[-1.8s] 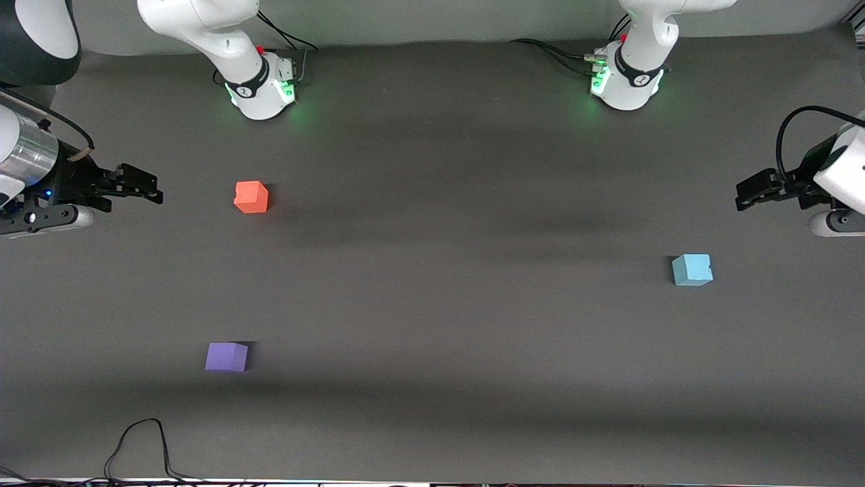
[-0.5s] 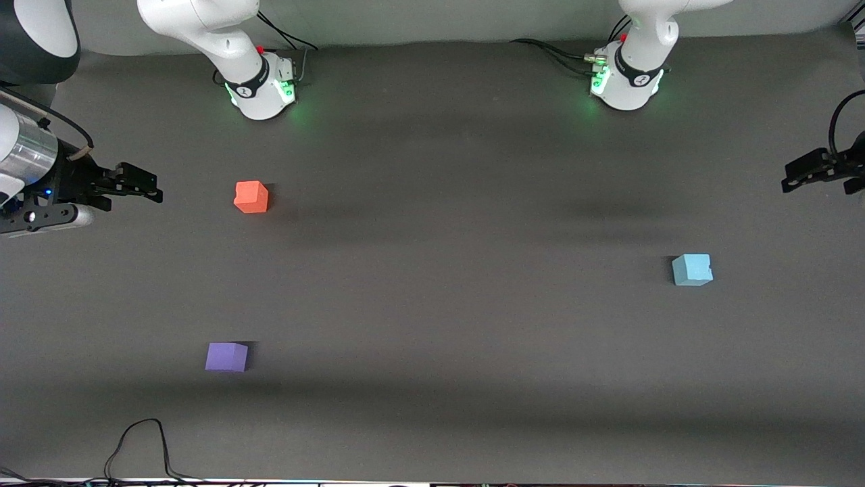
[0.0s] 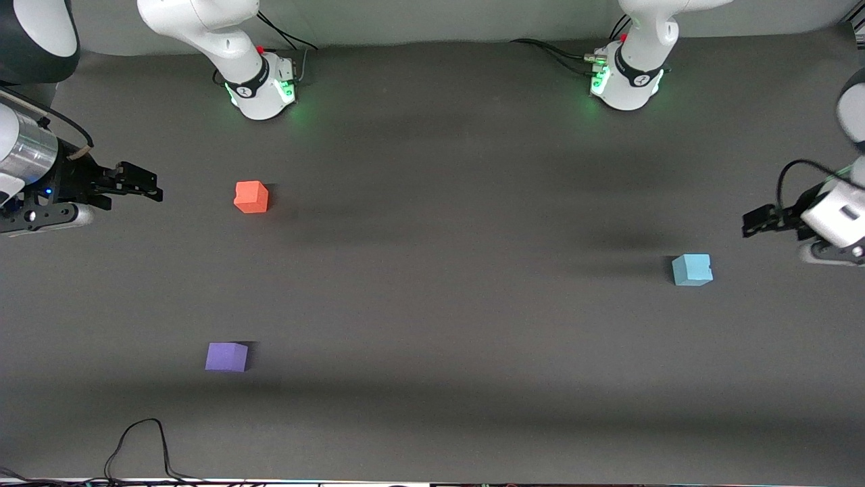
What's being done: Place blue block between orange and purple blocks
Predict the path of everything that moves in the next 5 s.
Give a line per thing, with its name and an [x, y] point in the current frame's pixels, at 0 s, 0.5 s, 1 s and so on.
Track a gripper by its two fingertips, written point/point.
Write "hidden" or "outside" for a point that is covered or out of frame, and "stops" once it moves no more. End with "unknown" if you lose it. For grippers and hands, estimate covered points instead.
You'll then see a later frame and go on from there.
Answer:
light blue block: [692, 269] [692, 269] [692, 269] [692, 269] [697, 265] [704, 260] hidden [425, 224] [412, 232] stops
robot's left gripper: [747, 232]/[797, 235] [705, 266]/[747, 269] [679, 273]/[717, 276] [677, 273]/[706, 275] [691, 274]/[714, 276] [664, 264]/[690, 262] [486, 236]/[510, 231] [403, 226]/[423, 224] [401, 233]/[420, 231] [398, 239]/[428, 235] [438, 227]/[483, 221]

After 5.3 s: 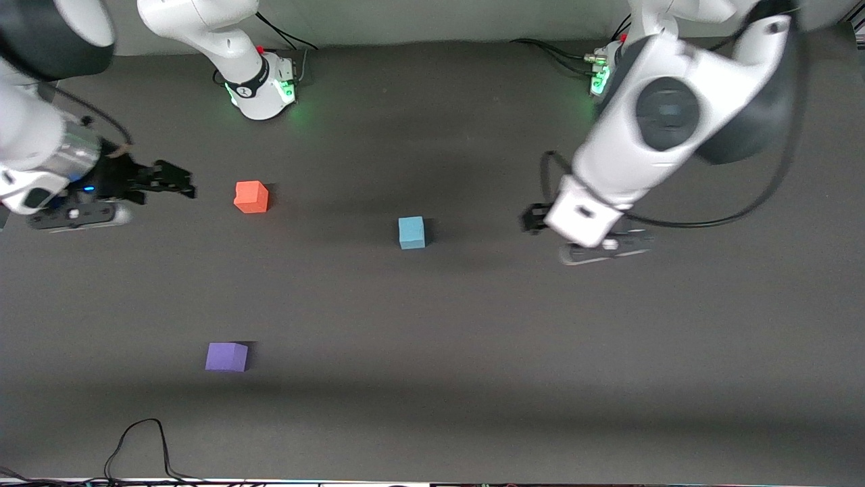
light blue block: [412, 233] [412, 233] [412, 233] [412, 233] [412, 233] [412, 233] [412, 233] [412, 232] [411, 232] [398, 223] [368, 208]
robot's left gripper: [532, 230]/[580, 220] [674, 205]/[724, 201] [731, 201]/[783, 198] [736, 195]/[790, 194] stops
robot's right gripper: [145, 199]/[191, 194] [268, 180]/[315, 174] [360, 182]/[403, 178] [391, 200]/[431, 197] [387, 223]/[424, 221] [388, 233]/[423, 230] [390, 236]/[425, 235] [394, 242]/[427, 243] [400, 244]/[421, 245] [393, 232]/[416, 233] [356, 220]/[382, 221]

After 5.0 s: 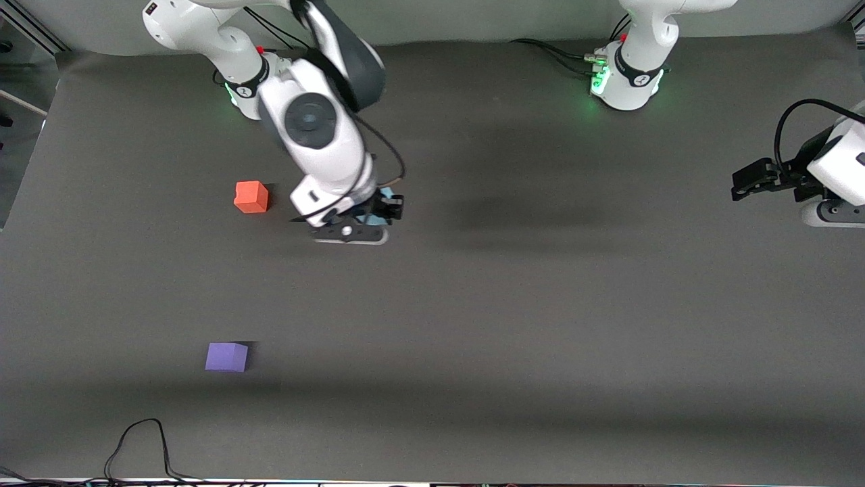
light blue block: [376, 207] [278, 217] [202, 230] [214, 258] [241, 276] stops
robot's right gripper: [362, 219]/[387, 220] [268, 233]/[295, 231] [192, 247]/[218, 243] [204, 270]/[227, 267] [233, 289]/[254, 287] [229, 291]/[258, 289] [225, 292]/[258, 289] [197, 277]/[232, 269] [147, 254]/[186, 240] [116, 237]/[162, 221] [129, 226]/[177, 213]

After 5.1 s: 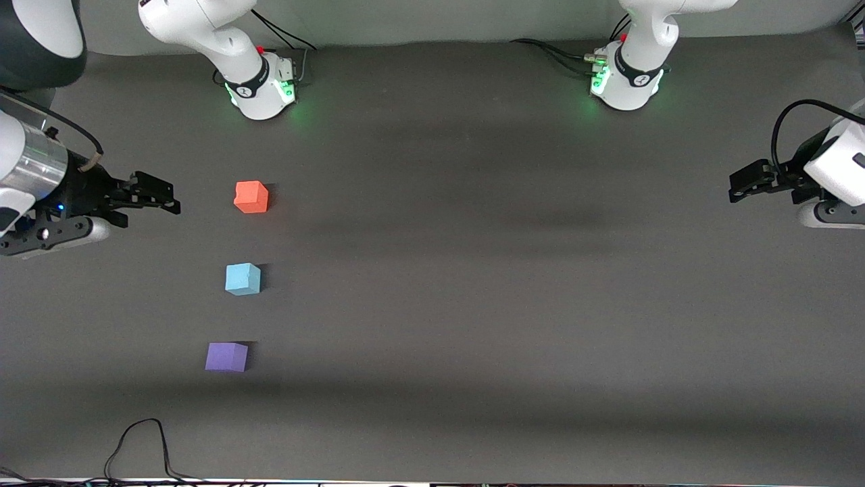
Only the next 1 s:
robot's right gripper: [128, 221]/[177, 209] [102, 200]/[151, 190] [105, 207]/[155, 197]

